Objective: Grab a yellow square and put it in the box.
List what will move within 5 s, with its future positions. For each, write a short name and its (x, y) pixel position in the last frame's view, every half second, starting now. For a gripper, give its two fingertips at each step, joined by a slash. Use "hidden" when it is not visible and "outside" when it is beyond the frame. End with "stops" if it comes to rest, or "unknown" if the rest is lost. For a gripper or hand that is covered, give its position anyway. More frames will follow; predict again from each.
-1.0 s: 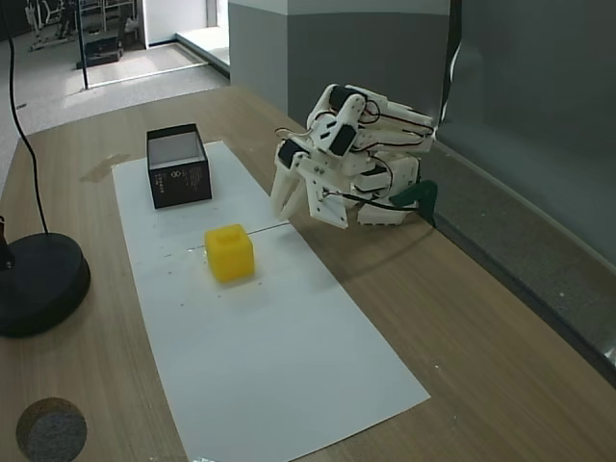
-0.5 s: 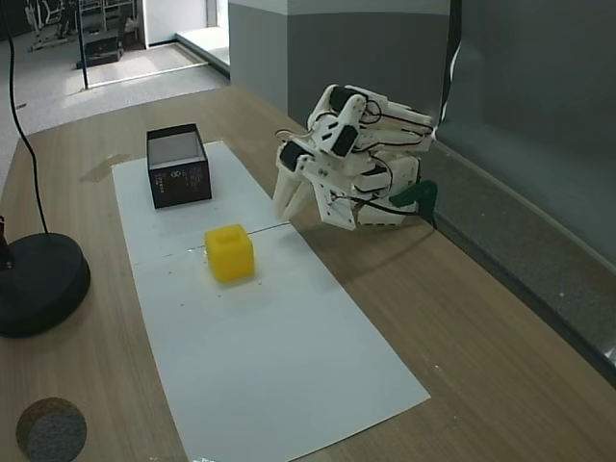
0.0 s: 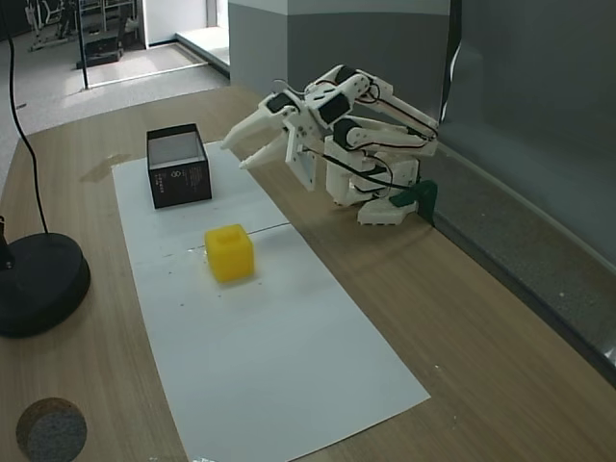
yellow block: (229, 253) (231, 252) (233, 252) (235, 251) (175, 155) (174, 122) (180, 126) (180, 145) (181, 160) stops
gripper: (238, 162)/(227, 148) (263, 165)/(233, 153) (255, 229)/(221, 240) (249, 244)/(221, 253) (200, 193)/(179, 193) (191, 81)/(180, 72) (186, 130)/(174, 124) (178, 128)/(162, 118) (186, 69)/(186, 69) (283, 81)/(283, 81) (262, 107)/(262, 107)

